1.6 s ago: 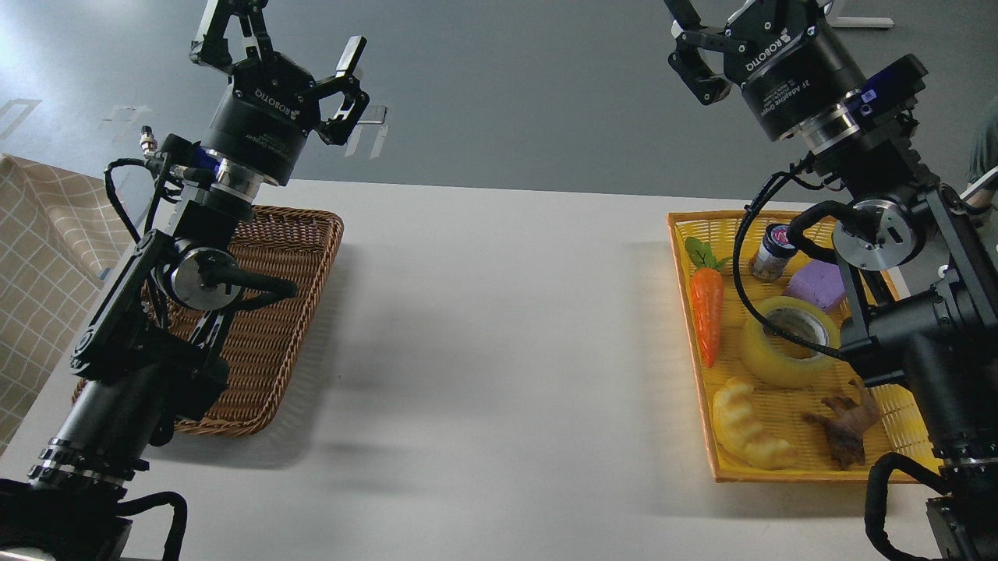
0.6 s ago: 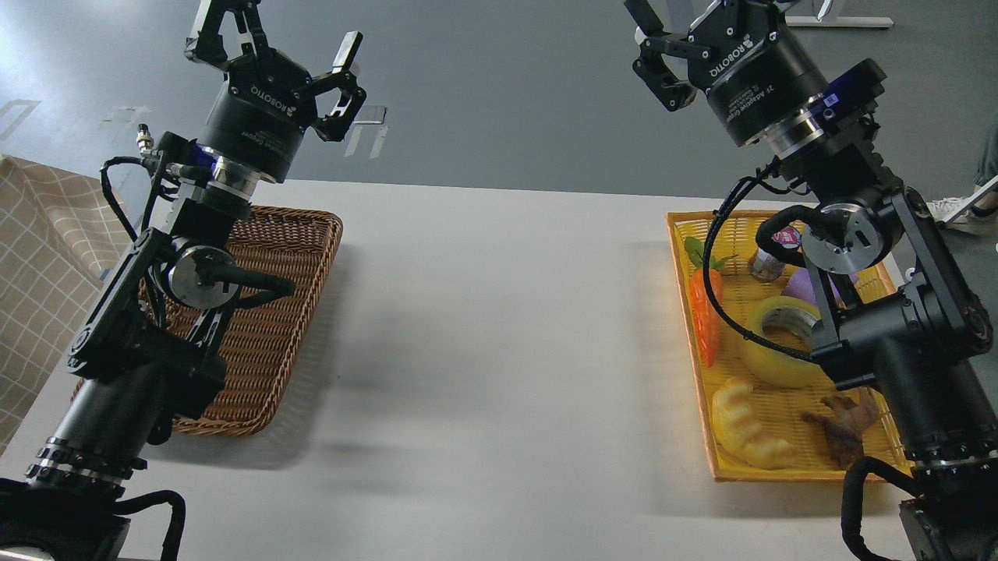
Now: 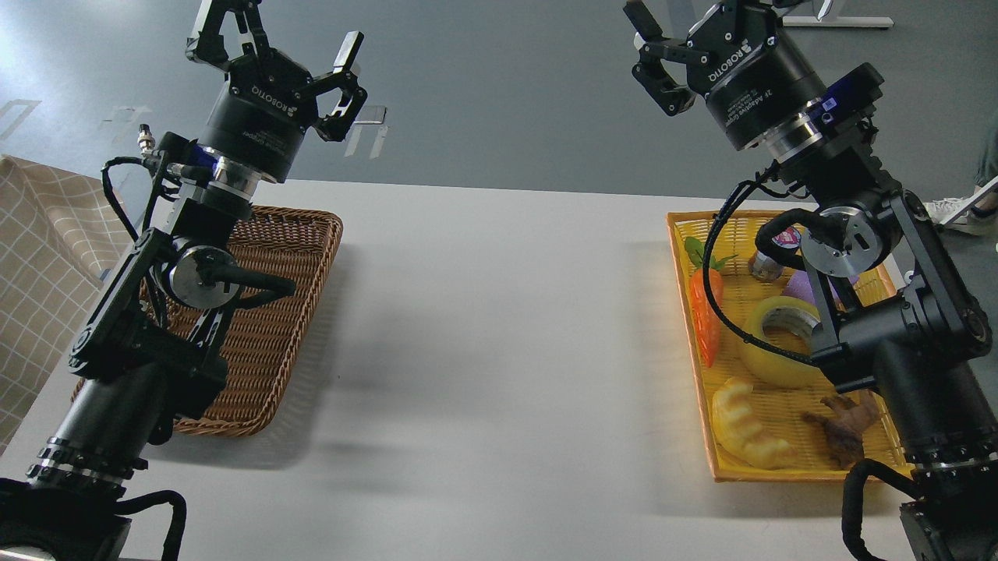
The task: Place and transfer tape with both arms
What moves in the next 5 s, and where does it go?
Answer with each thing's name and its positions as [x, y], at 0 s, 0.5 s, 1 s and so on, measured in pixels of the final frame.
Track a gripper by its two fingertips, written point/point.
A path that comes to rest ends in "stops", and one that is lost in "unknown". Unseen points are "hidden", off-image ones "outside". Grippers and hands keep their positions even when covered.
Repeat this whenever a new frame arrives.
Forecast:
robot's left gripper: outside/[349, 29] outside/[347, 29] outside/[345, 30] outside/[344, 31] outside/[338, 29] outside/[347, 31] outside/[351, 46] outside/[348, 55] [278, 1]/[355, 59] [280, 5]/[356, 63] [278, 11]/[353, 69]
robot's right gripper: outside outside/[635, 4] outside/[634, 9] outside/[634, 7] outside/[668, 19] outside/[703, 26] [770, 30]/[767, 91] outside/[929, 52] [907, 130]/[958, 151] [873, 236]/[935, 246] [843, 293]/[905, 299]

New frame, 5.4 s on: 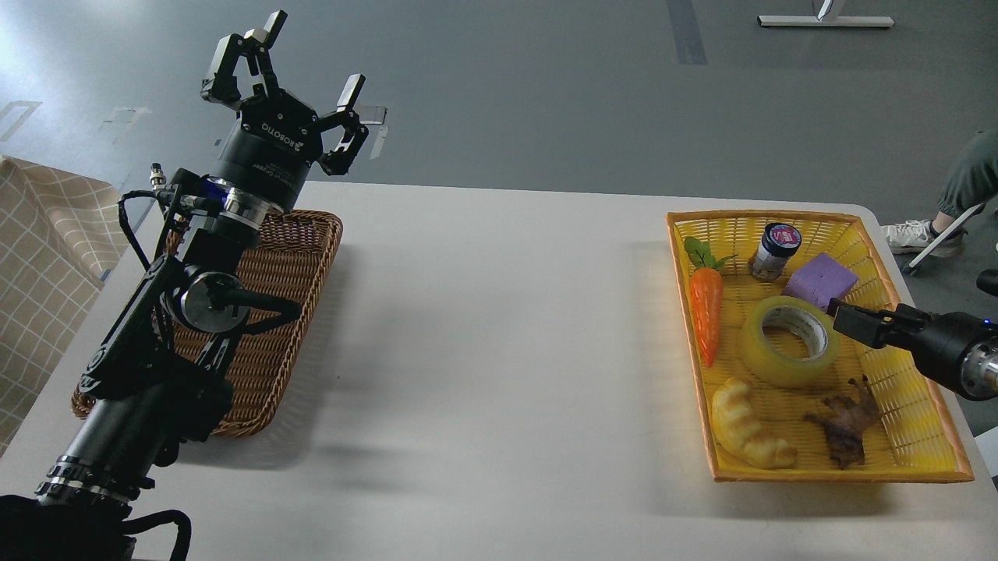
yellow tape roll: [789, 341] [789, 341] [789, 341] [789, 341] [789, 341] [777, 337] [770, 333] [776, 300] [739, 217] [596, 221] [501, 257]
robot's left gripper: [278, 15]/[352, 72] [277, 25]/[349, 81] [273, 27]/[345, 82] [271, 27]/[343, 82] [272, 28]/[343, 83] [271, 32]/[342, 87] [272, 40]/[341, 93] [272, 43]/[341, 97] [276, 46]/[344, 99] [271, 44]/[340, 97] [263, 42]/[333, 95]
robot's right gripper: [830, 306]/[890, 312] [814, 321]/[873, 327] [798, 314]/[856, 321] [775, 326]/[832, 332] [780, 333]/[829, 338] [790, 334]/[805, 336] [789, 329]/[802, 330] [792, 298]/[805, 297] [799, 215]/[813, 213] [612, 183]/[623, 178] [505, 242]/[516, 238]

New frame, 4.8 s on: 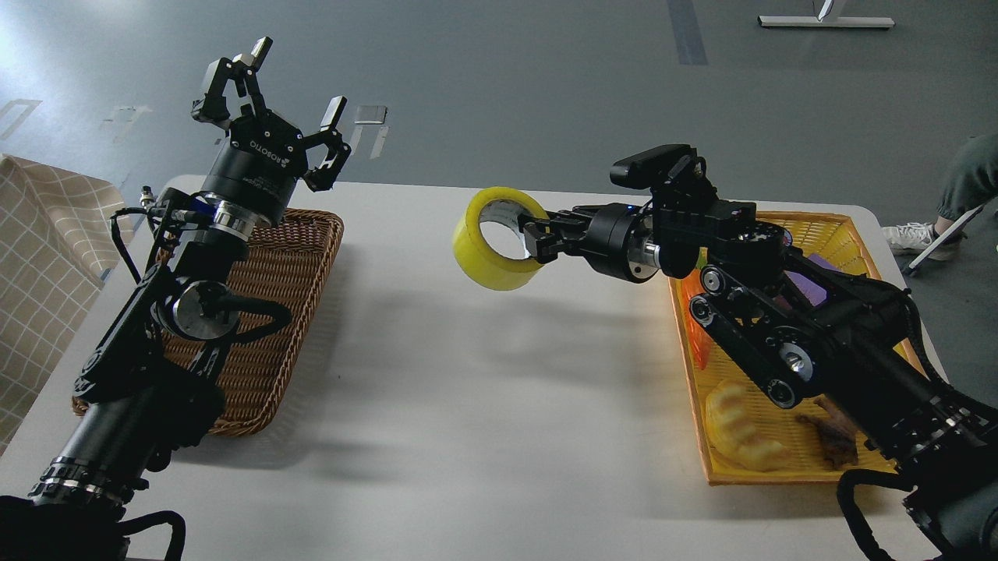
yellow tape roll: [502, 238] [499, 280] [502, 309] [508, 327] [518, 335] stops
robot's left gripper: [264, 42]/[334, 95] [259, 42]/[329, 95] [257, 47]/[327, 100] [256, 48]/[326, 100] [254, 48]/[323, 101] [253, 51]/[323, 104] [260, 48]/[330, 101] [260, 26]/[333, 82] [249, 9]/[332, 65] [293, 36]/[369, 94] [356, 43]/[370, 94]
robot's right gripper: [529, 220]/[540, 216] [509, 271]/[520, 267] [514, 297]/[525, 293] [509, 318]/[540, 305] [511, 304]/[557, 290] [520, 195]/[570, 191] [557, 55]/[604, 64] outside outside outside outside

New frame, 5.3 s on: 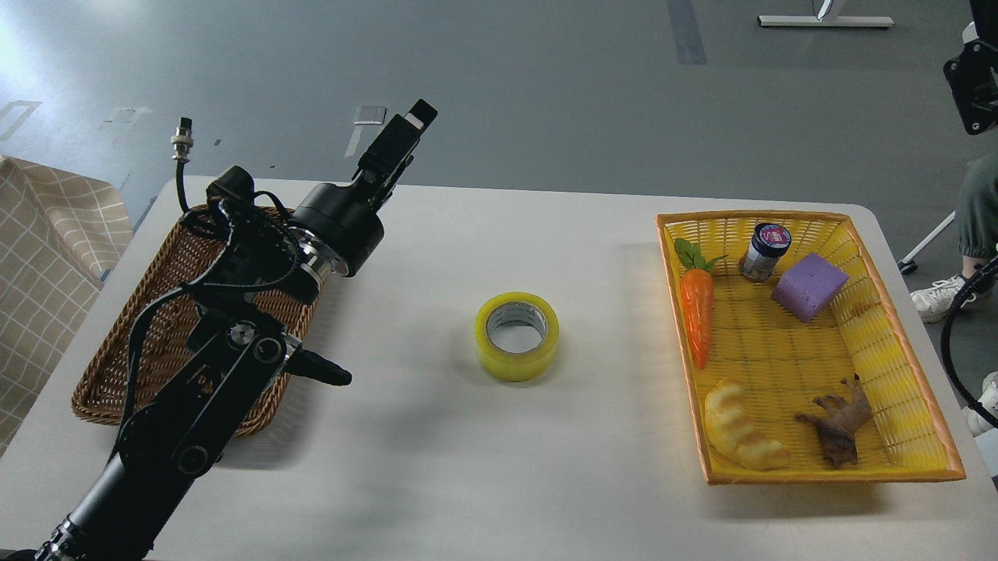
yellow tape roll: [518, 335] [518, 335] [518, 335] [518, 335] [518, 335] [518, 335] [518, 335] [516, 335] [511, 335] [505, 335] [509, 305]
robot's left gripper: [437, 113]/[413, 153] [507, 203]/[448, 205] [476, 263]/[418, 263] [486, 279]/[427, 282] [521, 291]/[462, 290] [505, 312]/[447, 311] [508, 316]/[450, 313] [508, 322]/[451, 319] [487, 324]/[451, 320] [481, 325]/[474, 324] [504, 320]/[498, 318]
robot's right gripper: outside outside outside outside outside outside/[902, 12] outside/[895, 19] outside/[885, 25] outside/[881, 32] outside/[870, 55] [948, 6]/[860, 73]

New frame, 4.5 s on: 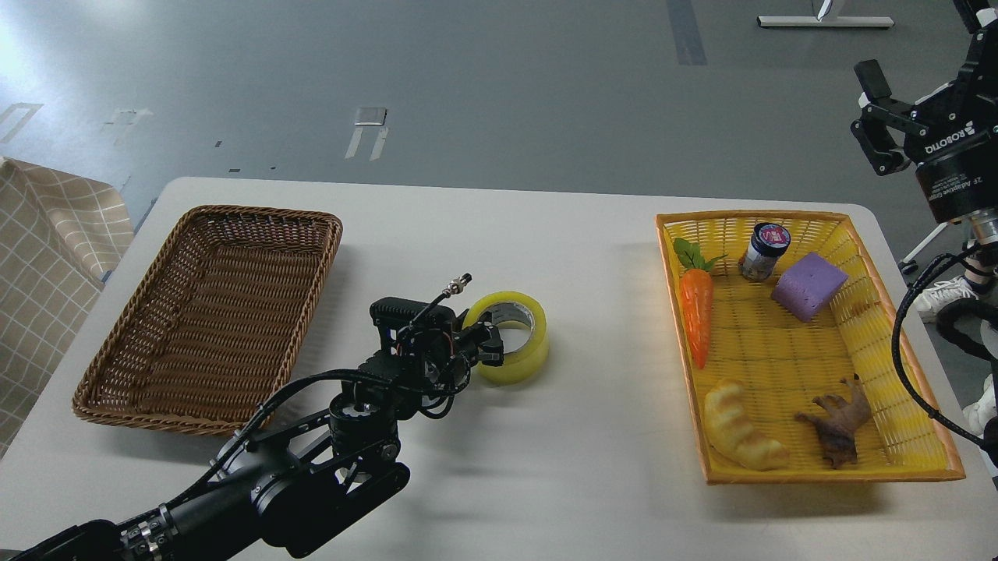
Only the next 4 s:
yellow tape roll: [505, 335] [510, 304] [487, 261] [361, 194] [285, 221] [237, 262] [213, 288] [223, 305] [221, 305]
robot's left gripper: [481, 325]/[474, 324] [504, 319]/[498, 317] [471, 240]/[465, 238] [320, 162]/[311, 160] [234, 193]/[224, 191] [210, 243]/[198, 242] [190, 272]/[174, 270] [221, 285]/[156, 278] [211, 174]/[167, 205]
robot's right gripper: outside/[870, 55] [947, 7]/[860, 73] [942, 12]/[857, 78] [942, 10]/[857, 77] [930, 20]/[848, 86] [932, 26]/[850, 91] [928, 36]/[849, 100] [926, 37]/[847, 101] [931, 28]/[850, 93]

